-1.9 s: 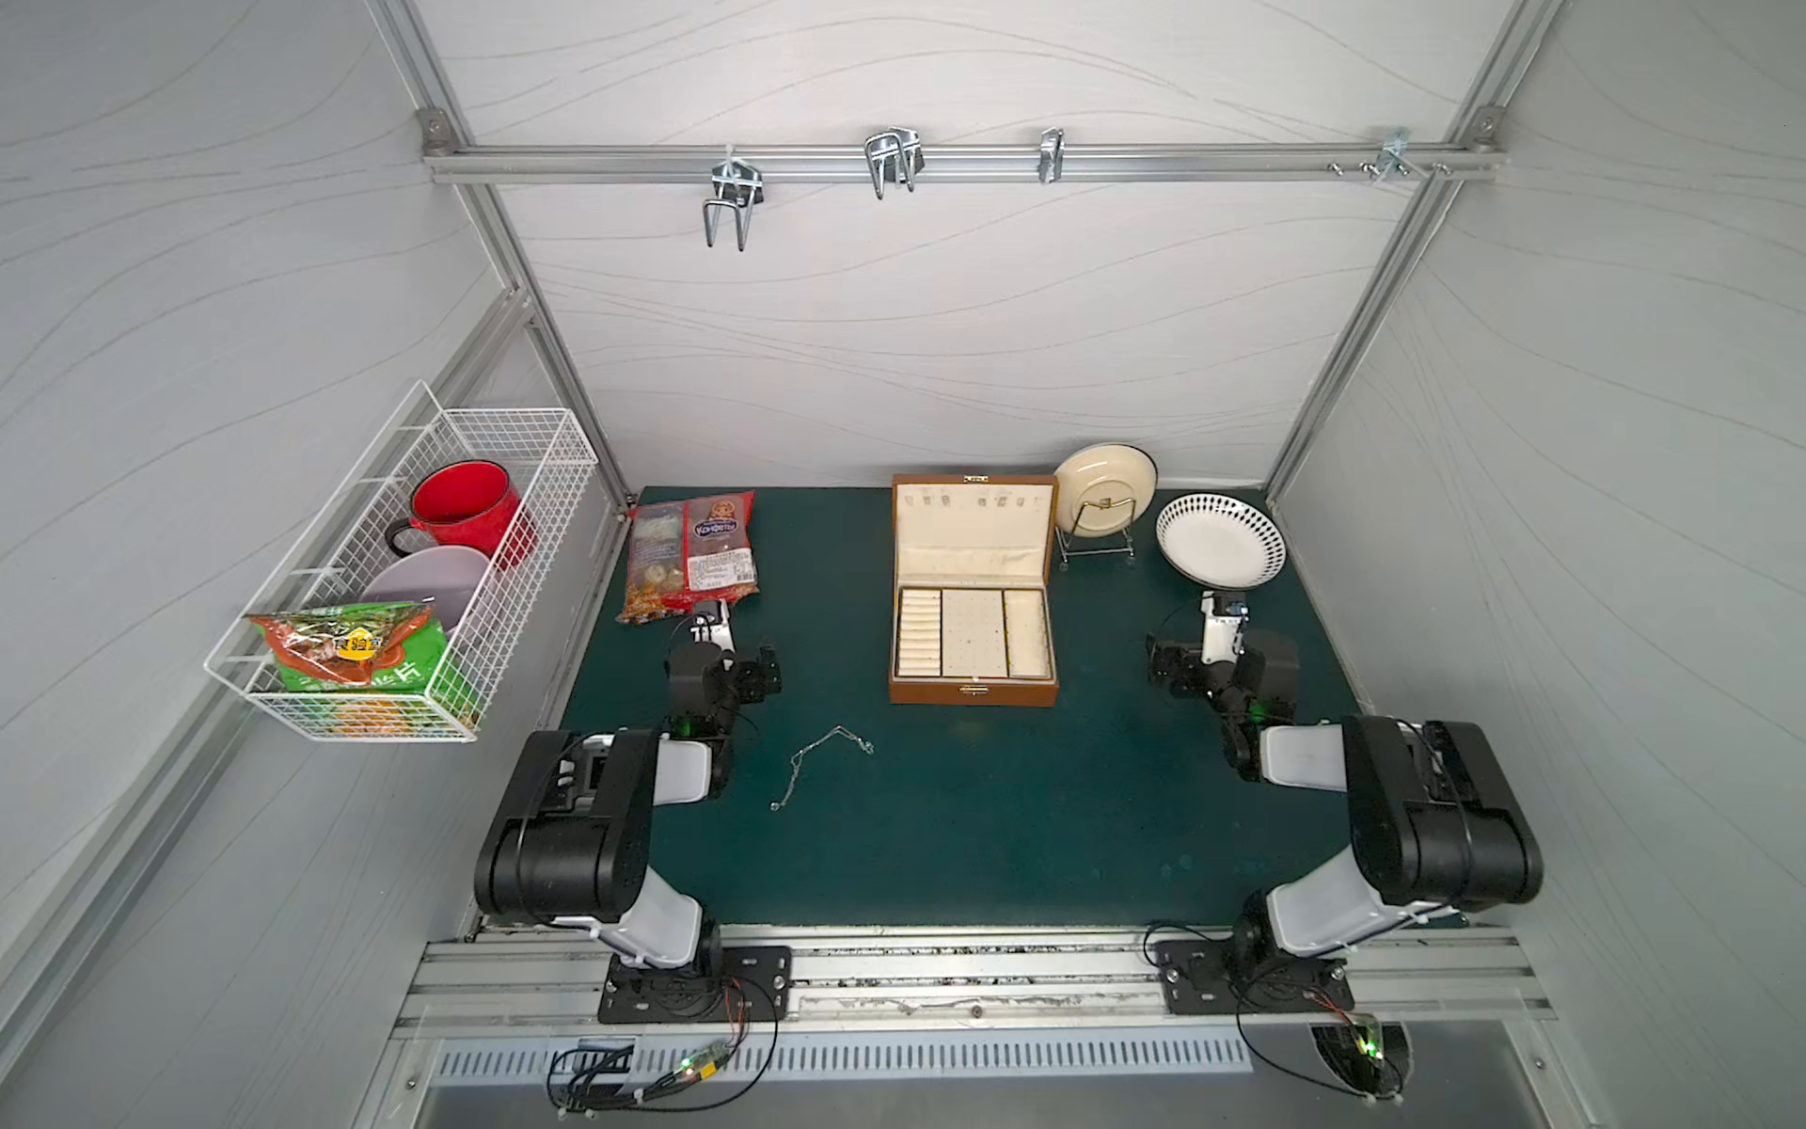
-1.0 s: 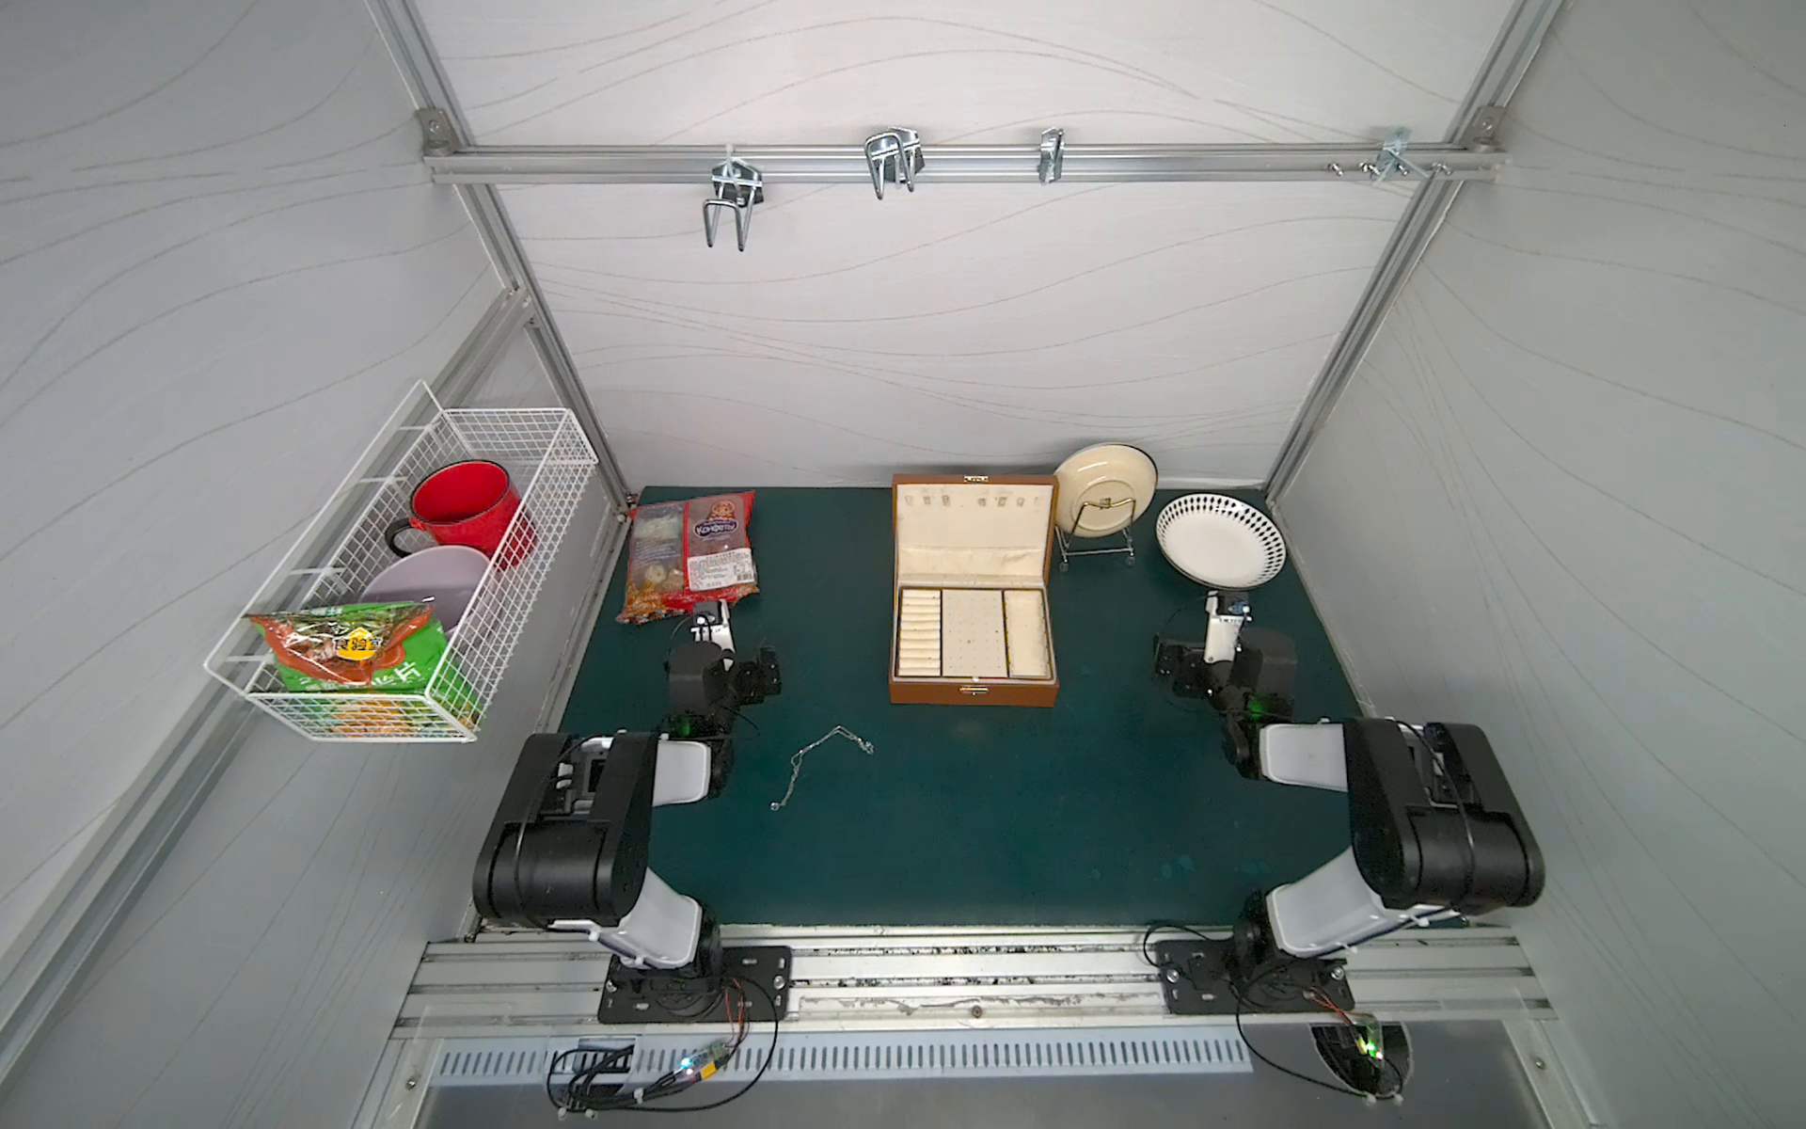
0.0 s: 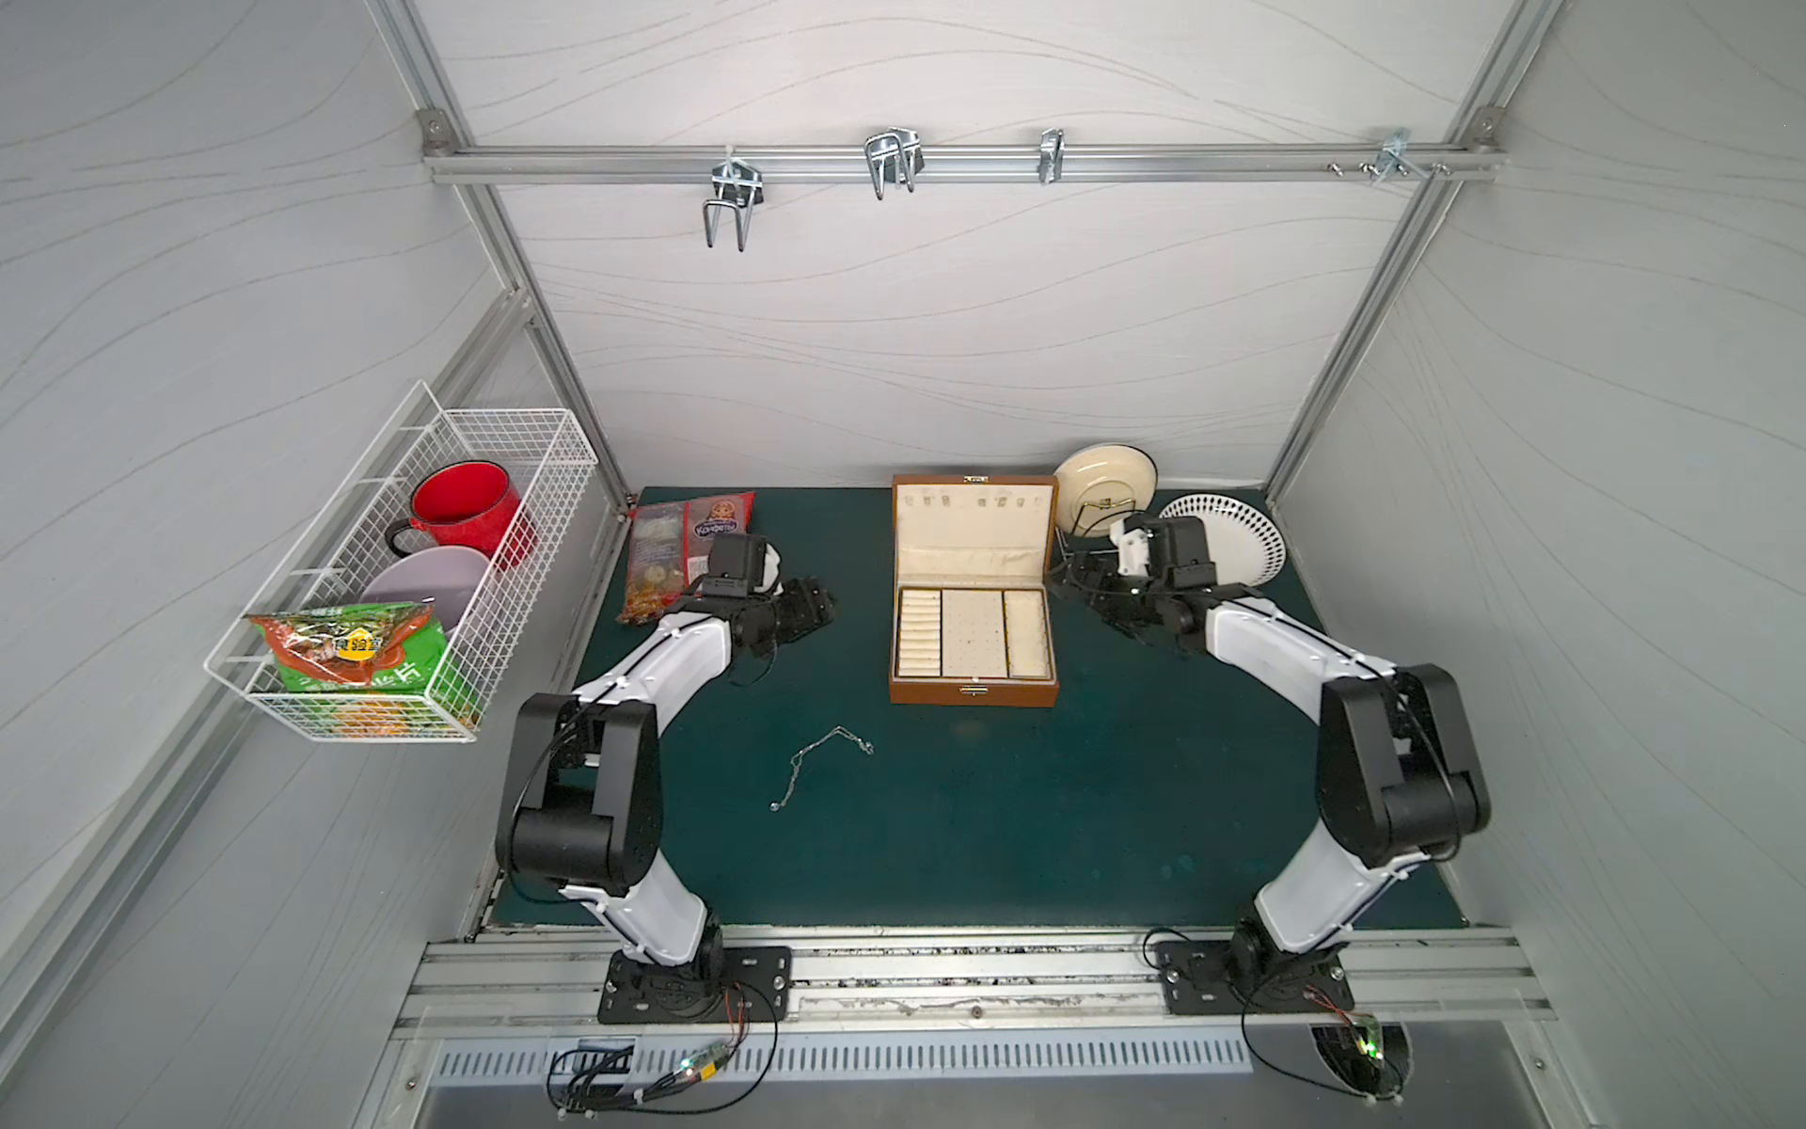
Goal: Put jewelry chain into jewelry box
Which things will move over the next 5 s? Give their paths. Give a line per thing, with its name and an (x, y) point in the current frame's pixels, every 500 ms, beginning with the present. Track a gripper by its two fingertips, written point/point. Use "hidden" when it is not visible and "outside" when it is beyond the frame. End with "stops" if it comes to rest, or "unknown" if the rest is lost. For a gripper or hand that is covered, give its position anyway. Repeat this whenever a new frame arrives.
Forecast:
brown jewelry box: (974, 593) (974, 593) (974, 595) (983, 626) (994, 654) (999, 687) stops
robot's left gripper: (799, 627)/(840, 603) (866, 646)/(909, 626) (896, 655)/(940, 639) (899, 702)/(950, 691) (909, 734)/(964, 726) (912, 771)/(968, 764) (904, 792)/(967, 788) (845, 742)/(912, 732) (753, 775)/(797, 762) (762, 775)/(799, 764) (770, 810)/(806, 796)
robot's right gripper: (1047, 579)/(1090, 605) (1009, 604)/(1050, 629) (1005, 632)/(1048, 655) (1012, 690)/(1060, 709) (1023, 727)/(1075, 743) (1031, 764)/(1084, 777) (1031, 780)/(1086, 791) (1064, 735)/(1125, 741) (1011, 715)/(1072, 703) stops

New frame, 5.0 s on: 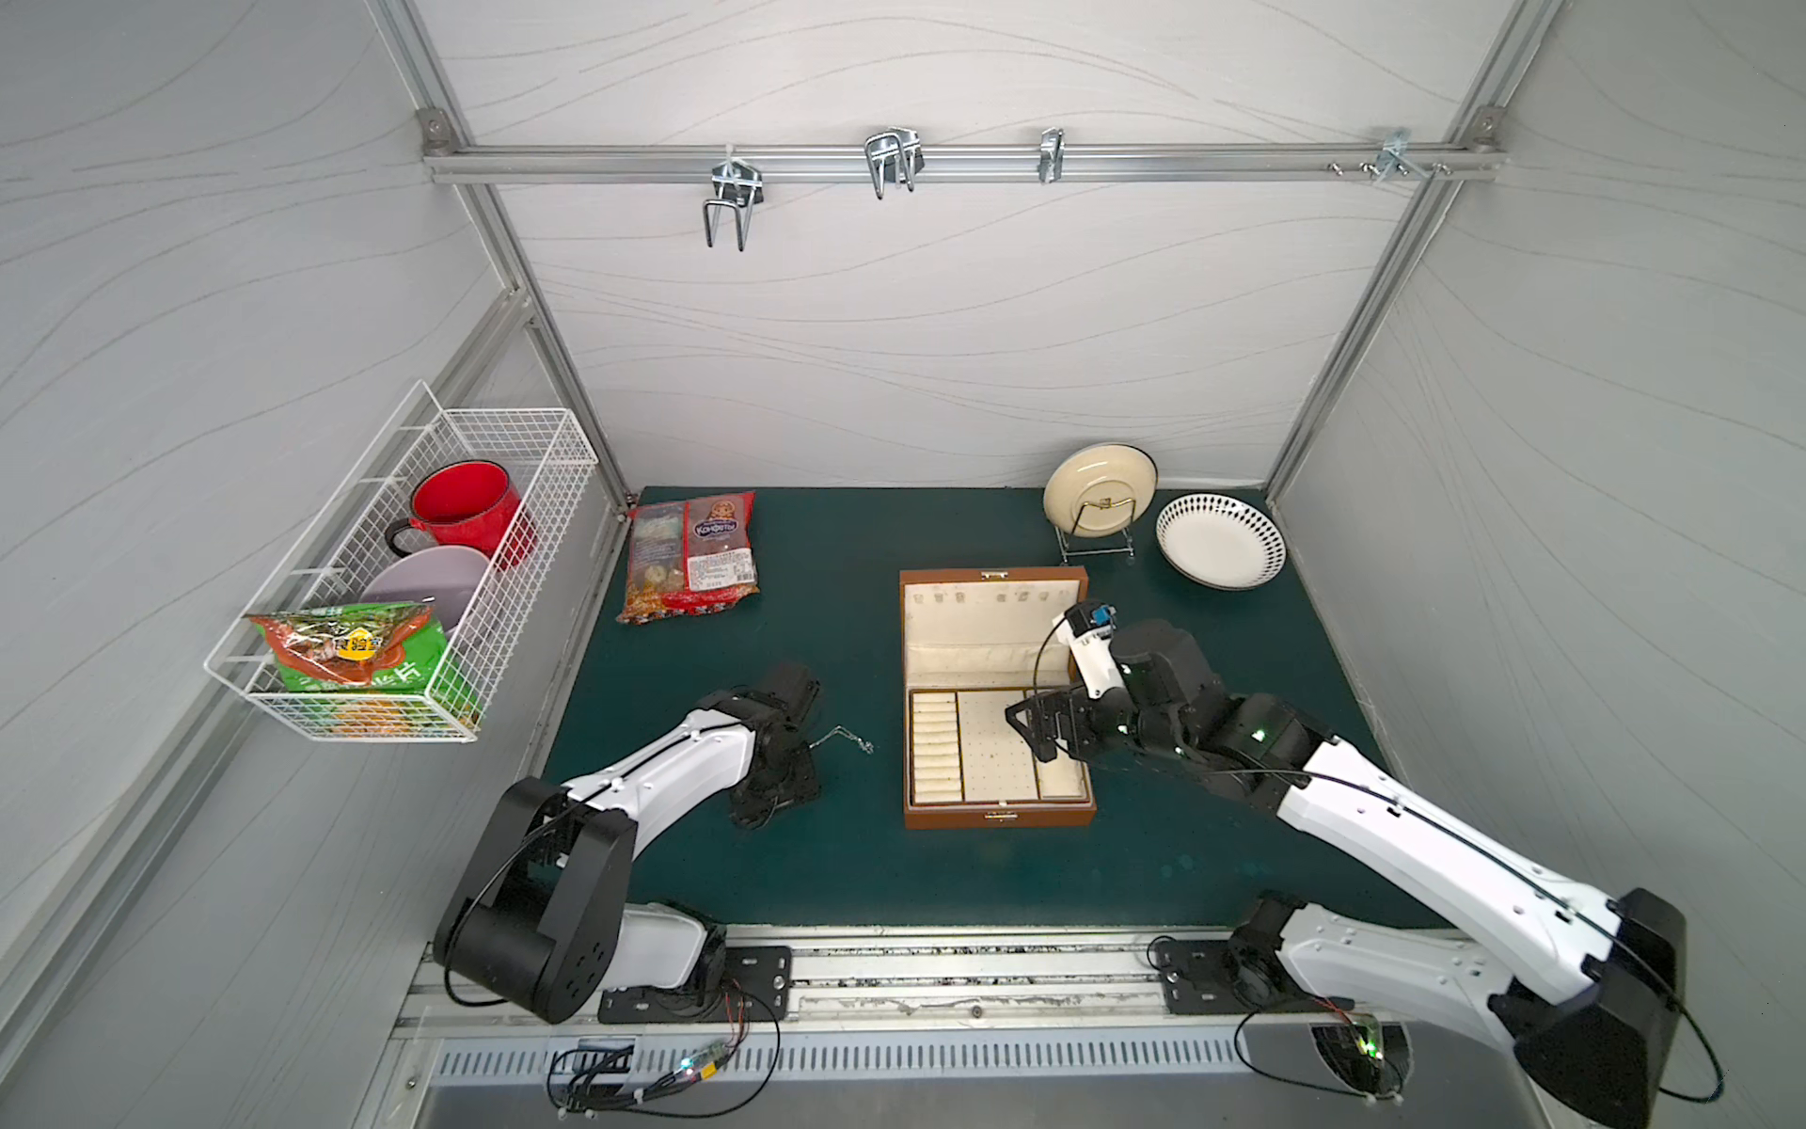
robot's left gripper: (770, 810)/(806, 796) (774, 814)/(811, 799) (783, 808)/(806, 800) (785, 809)/(799, 805) (791, 804)/(793, 804) (781, 809)/(803, 803) (790, 808)/(793, 808) (786, 800)/(793, 798) (784, 777)/(808, 772) (801, 738)/(825, 735) (786, 771)/(807, 768)

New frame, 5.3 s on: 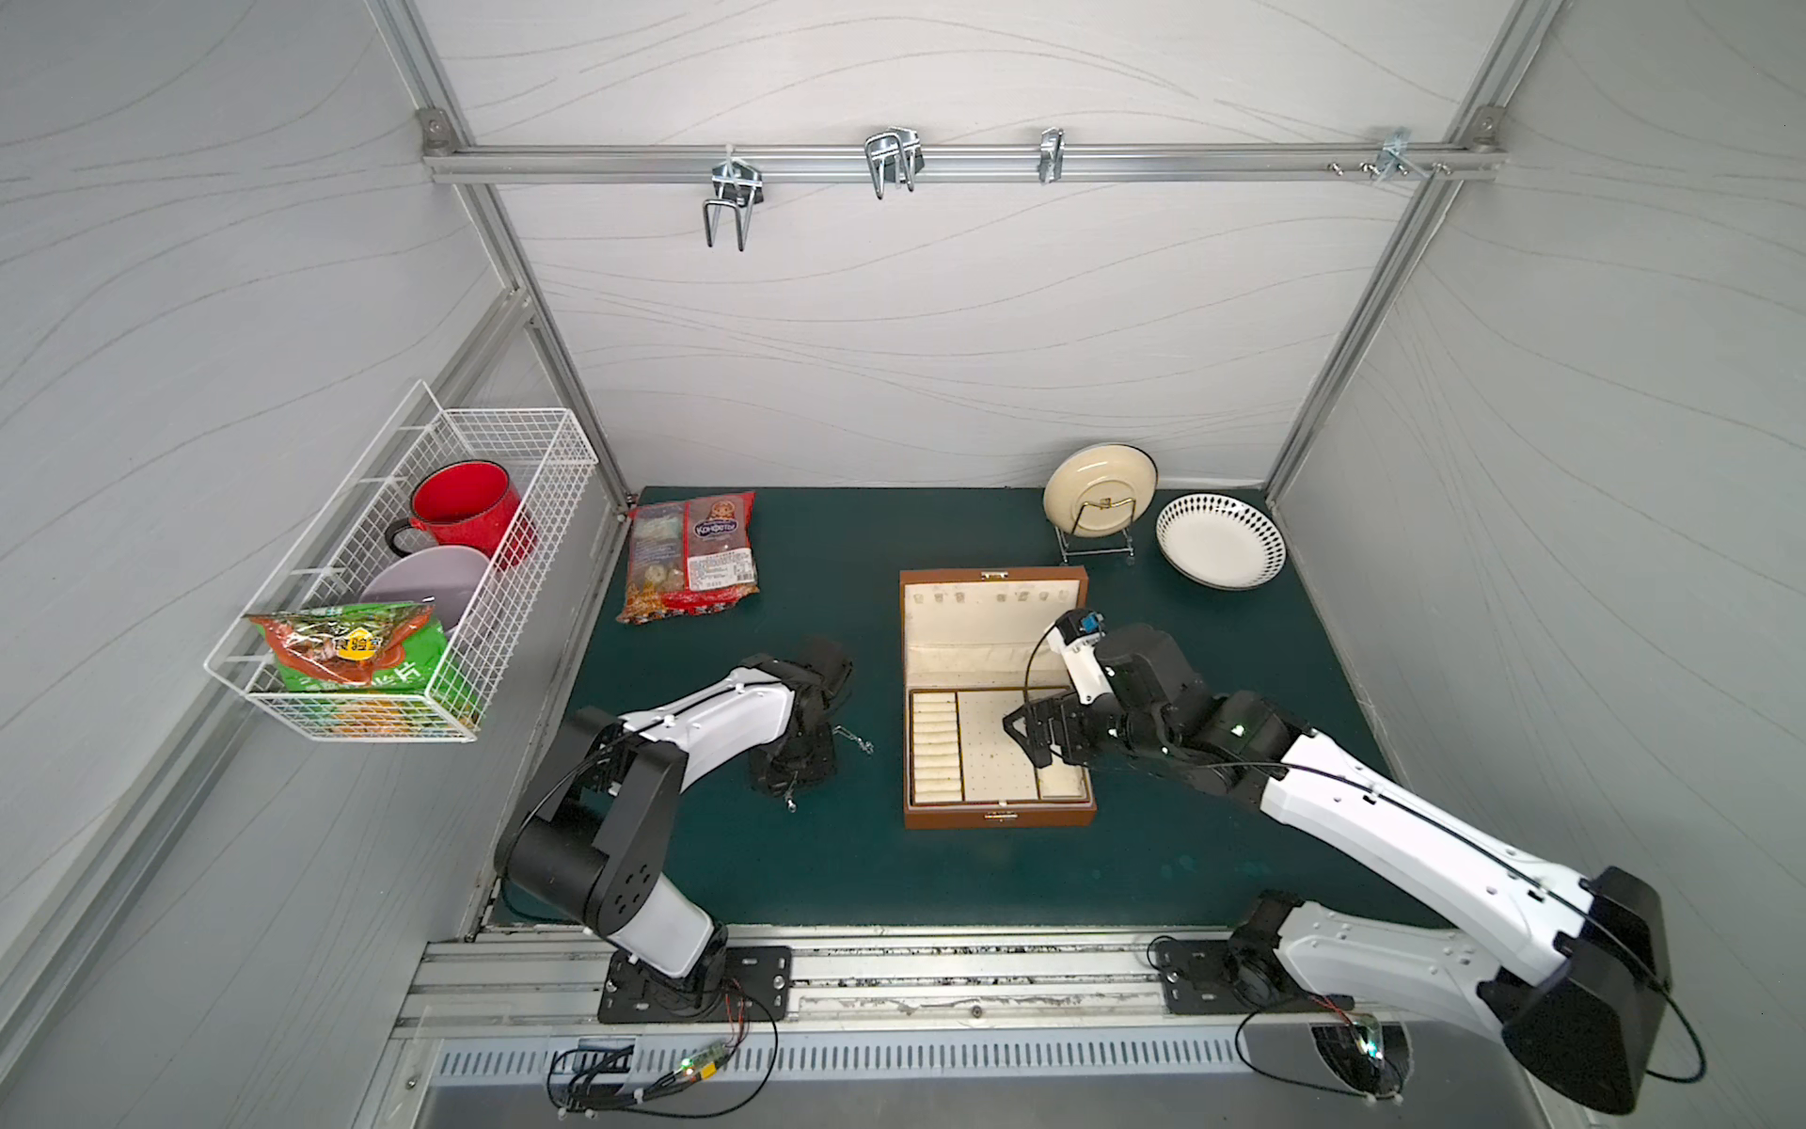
silver jewelry chain: (821, 759) (821, 759) (821, 759) (821, 759) (821, 759) (821, 759) (821, 759) (821, 757) (821, 752) (791, 738) (790, 722)
robot's left gripper: (787, 785)/(802, 782) (785, 790)/(799, 786) (790, 789)/(791, 789) (779, 774)/(779, 774) (772, 769)/(785, 767) (780, 807)/(801, 802) (787, 803)/(796, 800) (773, 821)/(778, 819) (773, 762)/(778, 761) (776, 687)/(781, 686) (774, 670)/(780, 669)
robot's right gripper: (1005, 726)/(1065, 705) (1006, 725)/(1066, 704) (1006, 725)/(1066, 704) (1006, 726)/(1065, 705) (984, 709)/(1041, 687) (986, 714)/(1042, 690) (991, 717)/(1047, 693) (990, 718)/(1046, 694) (978, 725)/(1031, 697) (895, 738)/(933, 687) (827, 725)/(844, 694)

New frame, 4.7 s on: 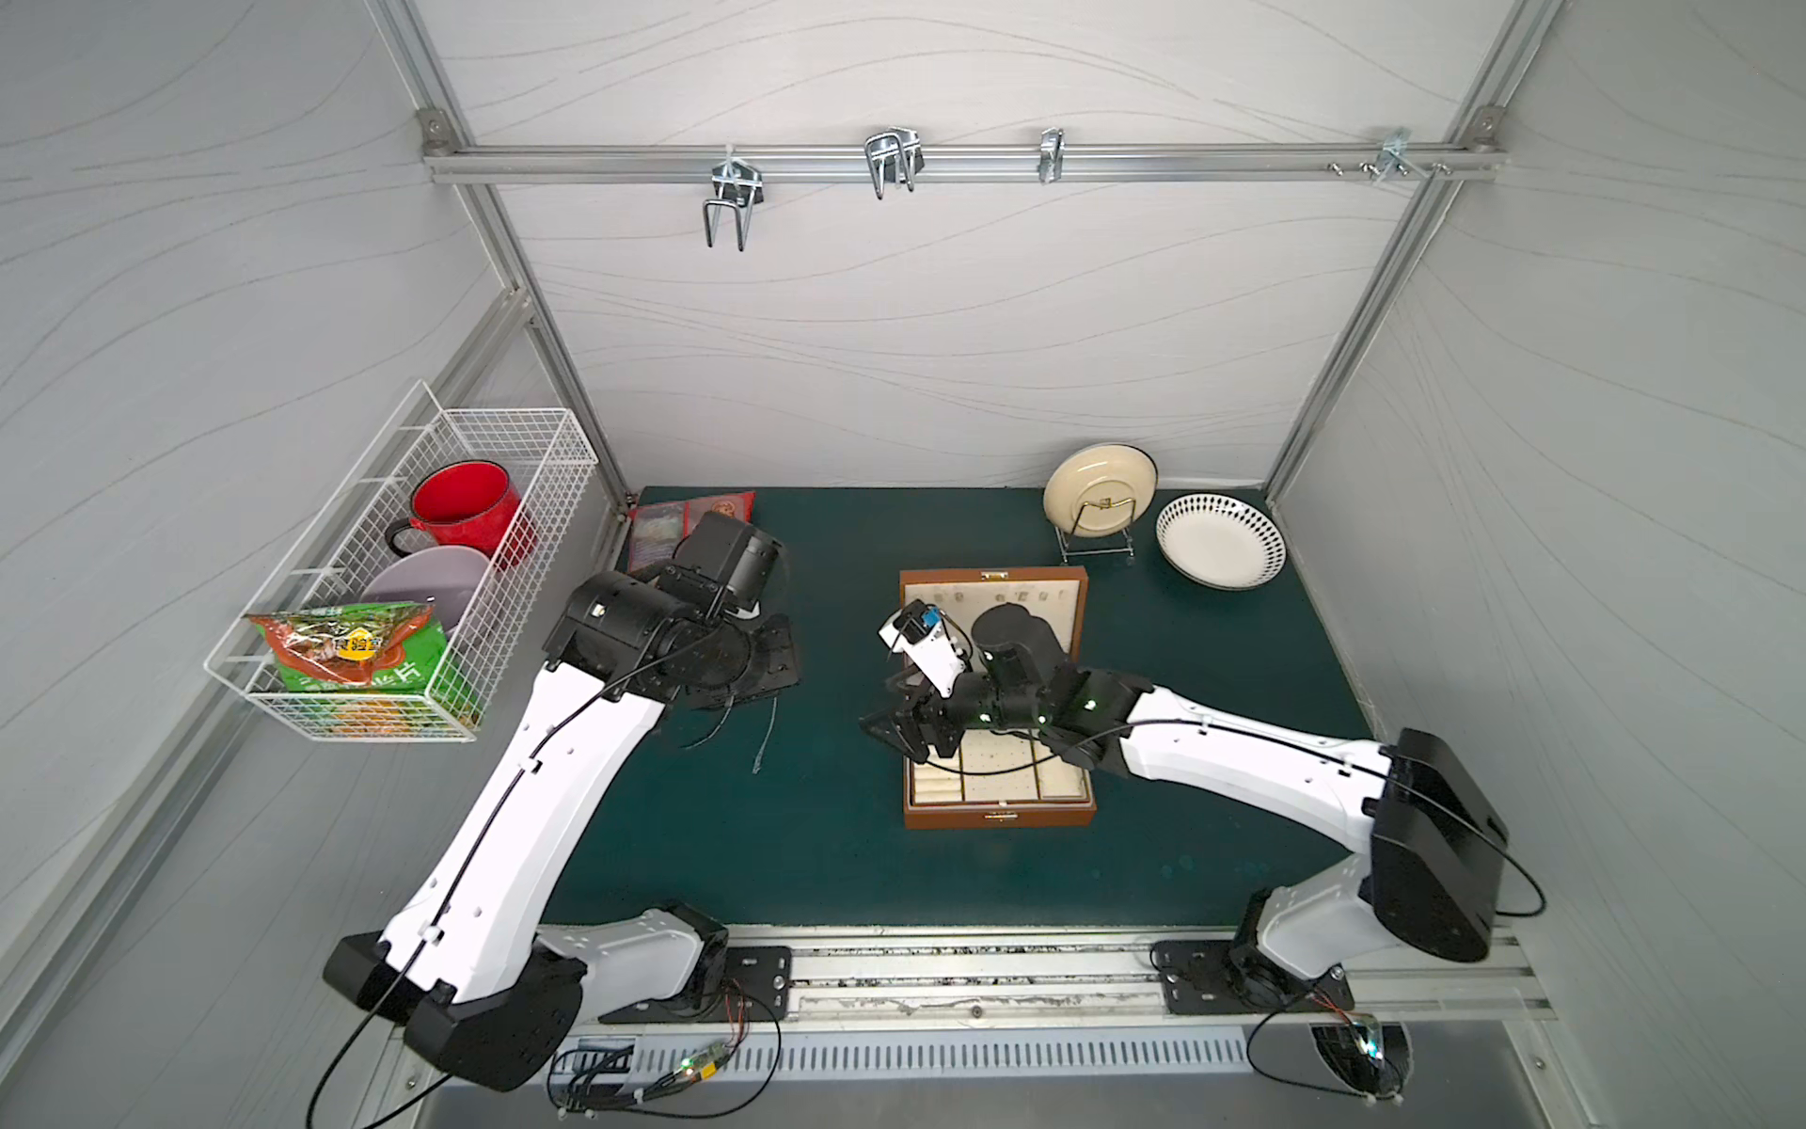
silver jewelry chain: (768, 731) (810, 714) (793, 728) (787, 728) (796, 732) (810, 734) (861, 759) (937, 725) (1030, 723) (1089, 708) (1109, 720)
robot's left gripper: (775, 674)/(780, 673) (776, 667)/(783, 665) (780, 670)/(787, 668) (782, 672)/(789, 670) (780, 673)/(787, 671) (776, 686)/(784, 684) (802, 700)/(822, 692) (853, 683)/(888, 666) (887, 676)/(920, 671) (919, 659)/(950, 643) (940, 642)/(965, 620)
robot's right gripper: (862, 728)/(887, 688) (814, 727)/(828, 702) (786, 742)/(797, 716) (783, 737)/(793, 715) (781, 731)/(788, 716) (788, 724)/(789, 723) (846, 737)/(847, 736) (956, 720)/(956, 719) (1035, 688)/(1035, 687) (1080, 678)/(1081, 677) (1098, 684)/(1099, 683)

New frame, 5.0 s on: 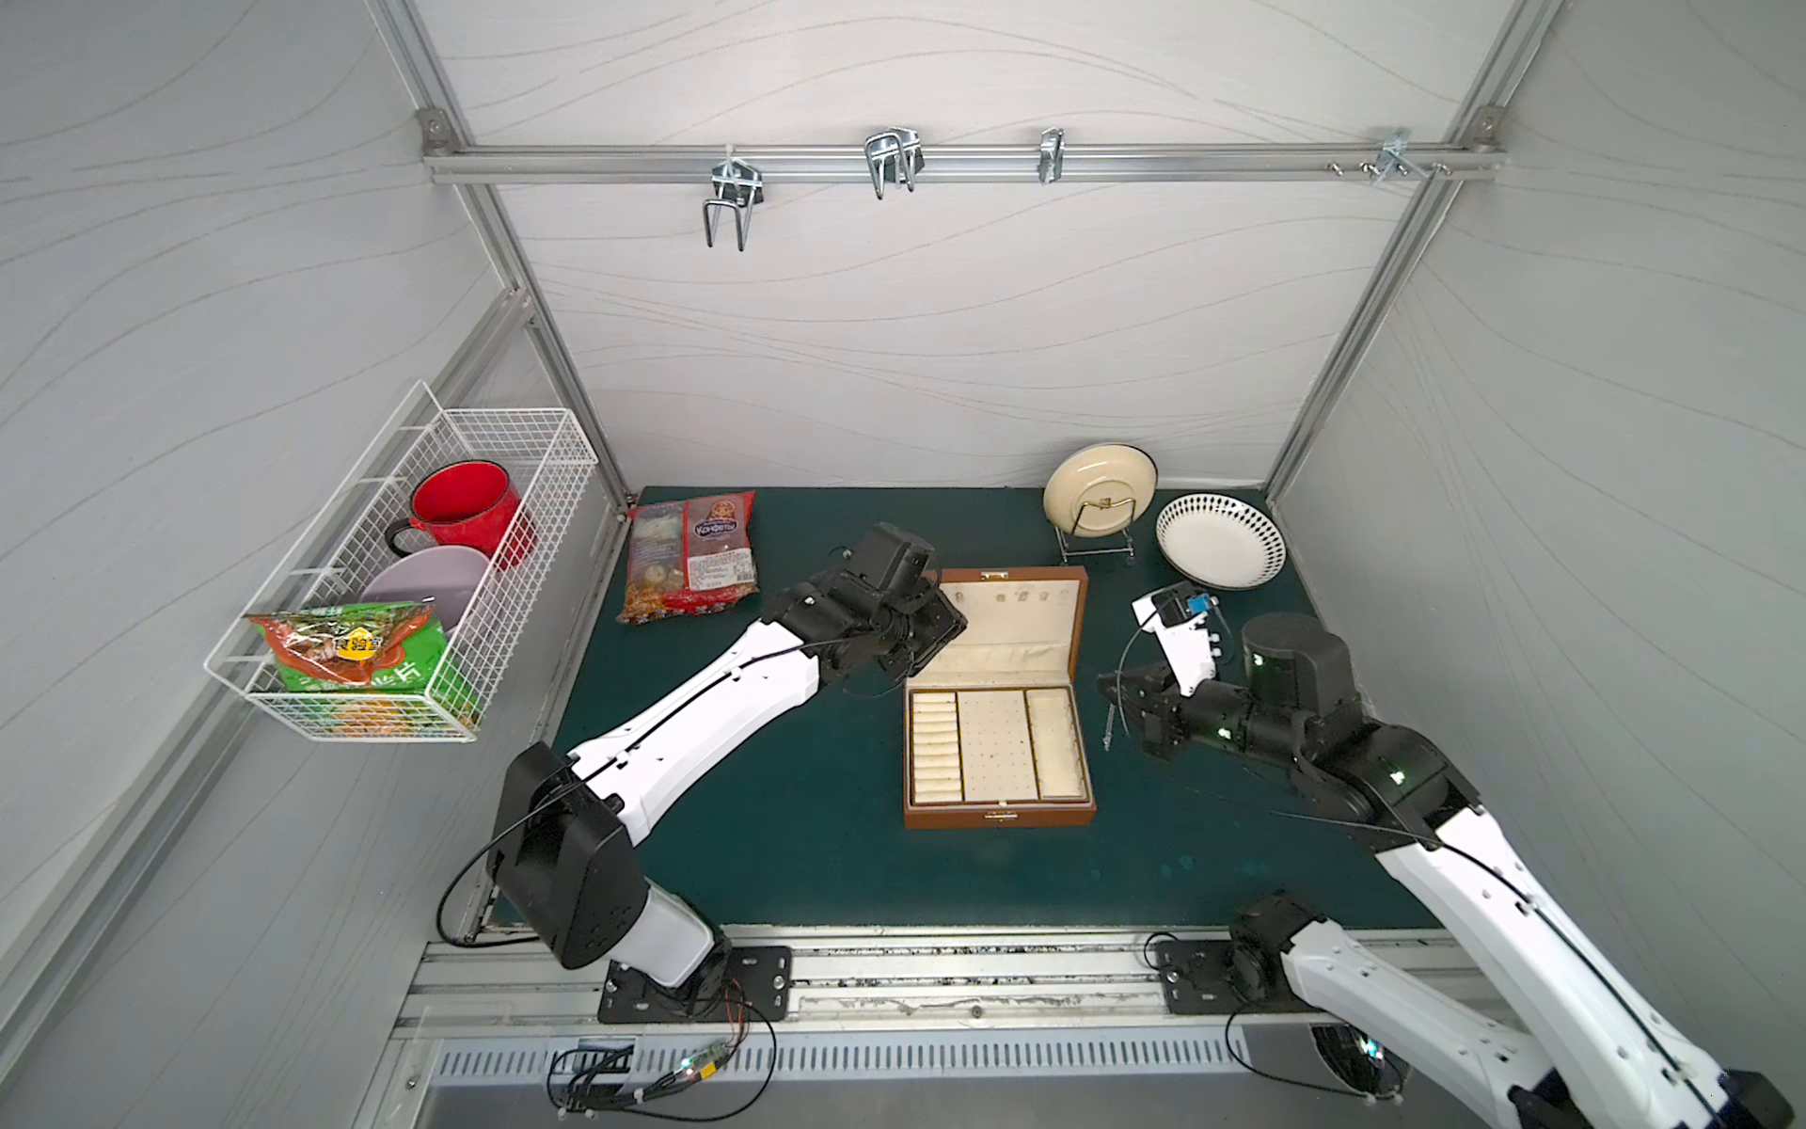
silver jewelry chain: (1109, 720) (1120, 714) (1103, 711) (1106, 714) (1097, 719) (1093, 717) (1094, 717) (1089, 723) (1055, 697) (1025, 681) (1016, 677)
robot's left gripper: (940, 642)/(965, 620) (948, 635)/(968, 609) (944, 616)/(961, 589) (948, 621)/(963, 594) (947, 620)/(962, 590) (952, 621)/(962, 597) (951, 628)/(961, 603) (945, 610)/(967, 581) (941, 586)/(973, 583) (966, 636)/(988, 651) (990, 652)/(1010, 669)
robot's right gripper: (1098, 684)/(1099, 683) (1101, 684)/(1102, 684) (1098, 686)/(1099, 685) (1099, 686)/(1100, 685) (1097, 689)/(1098, 688) (1095, 690)/(1096, 689) (1095, 688)/(1096, 687) (1079, 691)/(1080, 691) (1041, 667)/(1042, 666) (1014, 645)/(1014, 644) (1010, 643)/(1010, 643)

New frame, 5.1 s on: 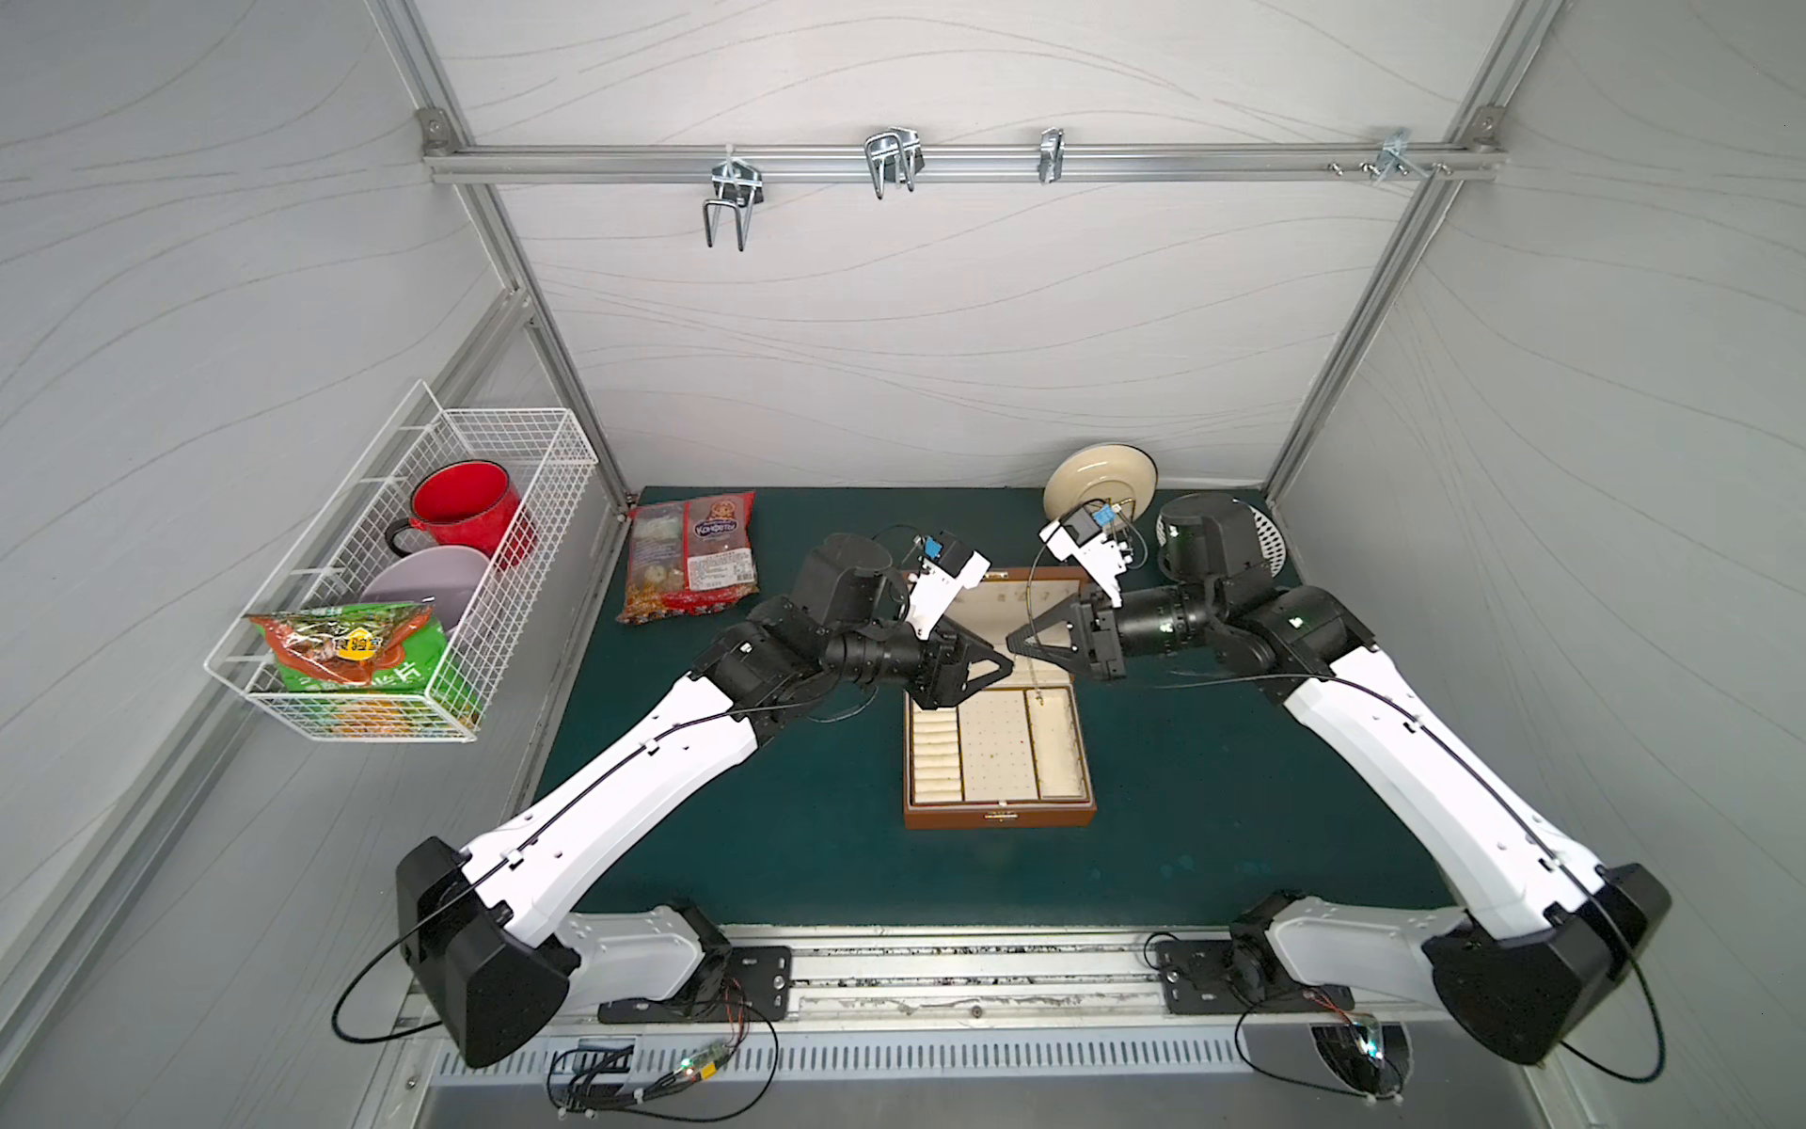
silver jewelry chain: (1016, 677) (1013, 672) (1017, 668) (1006, 663) (984, 657) (958, 655) stops
robot's left gripper: (991, 650)/(1010, 667) (1010, 646)/(1029, 663) (1030, 645)/(1047, 662) (1035, 640)/(1036, 641) (994, 620)/(995, 620) (964, 619)/(964, 620) stops
robot's right gripper: (1010, 644)/(1010, 643) (1011, 644)/(1011, 643) (1013, 638)/(1013, 637) (1015, 642)/(1015, 641) (1022, 668)/(1027, 657) (989, 681)/(1000, 664) (965, 657)/(977, 639) (945, 660)/(954, 645) (952, 662)/(962, 642) (944, 668)/(953, 651) (948, 660)/(949, 659)

